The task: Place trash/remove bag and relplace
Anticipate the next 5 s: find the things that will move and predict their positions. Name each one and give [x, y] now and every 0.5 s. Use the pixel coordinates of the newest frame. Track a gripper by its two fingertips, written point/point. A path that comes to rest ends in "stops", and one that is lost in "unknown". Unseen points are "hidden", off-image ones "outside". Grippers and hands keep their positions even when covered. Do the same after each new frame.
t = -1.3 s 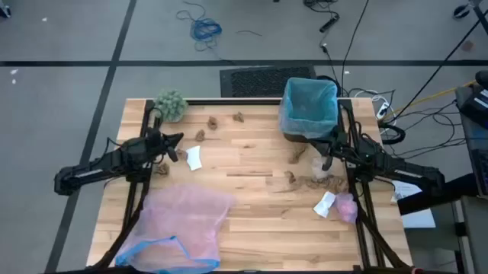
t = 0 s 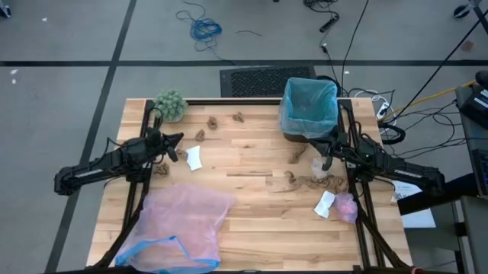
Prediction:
robot's right gripper: [308, 139]/[308, 139] [309, 138]/[309, 138] [308, 150]/[308, 150] [305, 162]/[305, 162] [299, 180]/[299, 180] [298, 189]/[298, 180] [298, 186]/[297, 177] [288, 173]/[288, 173] [299, 117]/[299, 117] [304, 100]/[306, 98] [302, 114]/[308, 104]

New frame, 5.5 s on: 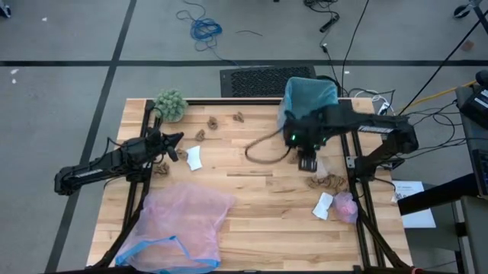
crumpled brown paper: [297, 155] hidden hidden hidden hidden hidden hidden hidden [296, 113] stops
robot's left gripper: [185, 135]/[185, 135] [185, 135]/[185, 135] [186, 136]/[186, 136] [188, 140]/[188, 140] [190, 145]/[190, 145] [190, 144]/[190, 144] [191, 146]/[191, 146] stops
robot's right gripper: [300, 156]/[301, 148] [293, 163]/[290, 152] [299, 159]/[295, 150] [294, 160]/[294, 159] [271, 155]/[271, 155] [309, 93]/[309, 93] [309, 90]/[315, 84] [296, 131]/[298, 121] [307, 176]/[310, 164] [308, 185]/[314, 173] [310, 185]/[313, 178]

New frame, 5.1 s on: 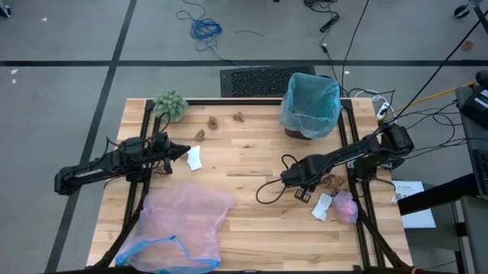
robot's left gripper: [192, 149]/[192, 149] [192, 149]/[192, 149] [191, 144]/[191, 144] [211, 129]/[211, 129] [231, 120]/[231, 120] [232, 115]/[232, 121] [235, 116]/[235, 120] [232, 111]/[232, 111] [232, 111]/[233, 113] [229, 114]/[232, 120] [231, 108]/[231, 108]
robot's right gripper: [309, 185]/[310, 183] [285, 150]/[286, 150] [309, 95]/[309, 95] [311, 89]/[316, 83] [309, 89]/[316, 80] [309, 89]/[316, 80] [306, 90]/[313, 81] [307, 85]/[308, 84] [305, 91]/[306, 89] stops

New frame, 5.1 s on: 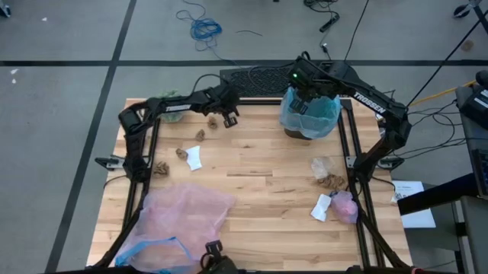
trash bin with blue liner: [310, 106] [310, 106] [309, 107] [298, 114] [291, 119] stops
crumpled brown paper: hidden [250, 98] [235, 87] [228, 82] [243, 87] [284, 110] [279, 124] stops
robot's left gripper: [232, 107]/[232, 107] [248, 103]/[248, 103] [232, 92]/[232, 92] [226, 88]/[226, 88] [242, 93]/[242, 93] [281, 115]/[281, 115] [277, 106]/[277, 117] [224, 115]/[224, 117] [207, 115]/[208, 116] [209, 119]/[213, 126] [214, 118]/[214, 118]
robot's right gripper: [303, 91]/[305, 88] [303, 93]/[303, 93] [291, 109]/[291, 109] [276, 123]/[276, 123] [278, 115]/[278, 115] [294, 93]/[294, 93] [294, 96]/[296, 92] [296, 102]/[298, 97] [295, 102]/[297, 97] [289, 104]/[291, 99] [288, 105]/[290, 100]

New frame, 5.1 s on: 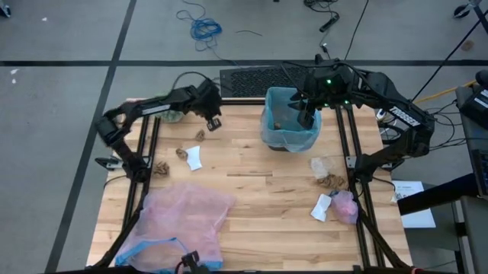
crumpled brown paper: hidden hidden [286, 112] [286, 116] [286, 122] [287, 128] [287, 129] [287, 129] [287, 129] [287, 129] hidden
crumpled brown paper: [330, 182] [330, 182] [330, 182] [330, 182] [330, 182] [330, 182] hidden hidden hidden hidden [294, 134]
robot's left gripper: [216, 113]/[217, 113] [258, 103]/[258, 103] [283, 110]/[283, 113] [277, 110]/[277, 121] [248, 142]/[248, 142] [236, 134]/[236, 134] [221, 130]/[221, 130] stops
robot's right gripper: [288, 105]/[290, 100] [287, 104]/[289, 98] [287, 103]/[289, 98] [292, 111]/[293, 105] [309, 139]/[310, 136] [316, 165]/[316, 163] [330, 180]/[335, 172] [326, 187]/[333, 177] [326, 185]/[326, 184] [298, 179]/[298, 179] [295, 115]/[296, 115]

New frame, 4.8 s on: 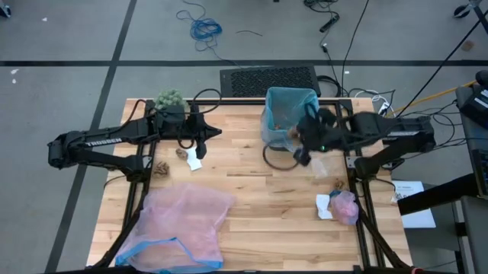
crumpled brown paper: [294, 134] hidden hidden [284, 126] stops
robot's right gripper: [295, 132]/[295, 132] [292, 106]/[294, 102] [291, 125]/[296, 112] [300, 172]/[304, 158] [317, 186]/[322, 173] [325, 183]/[330, 173] [323, 176]/[325, 171] [315, 173]/[315, 173] [317, 175]/[319, 170] [325, 168]/[329, 161] [319, 174]/[319, 174]

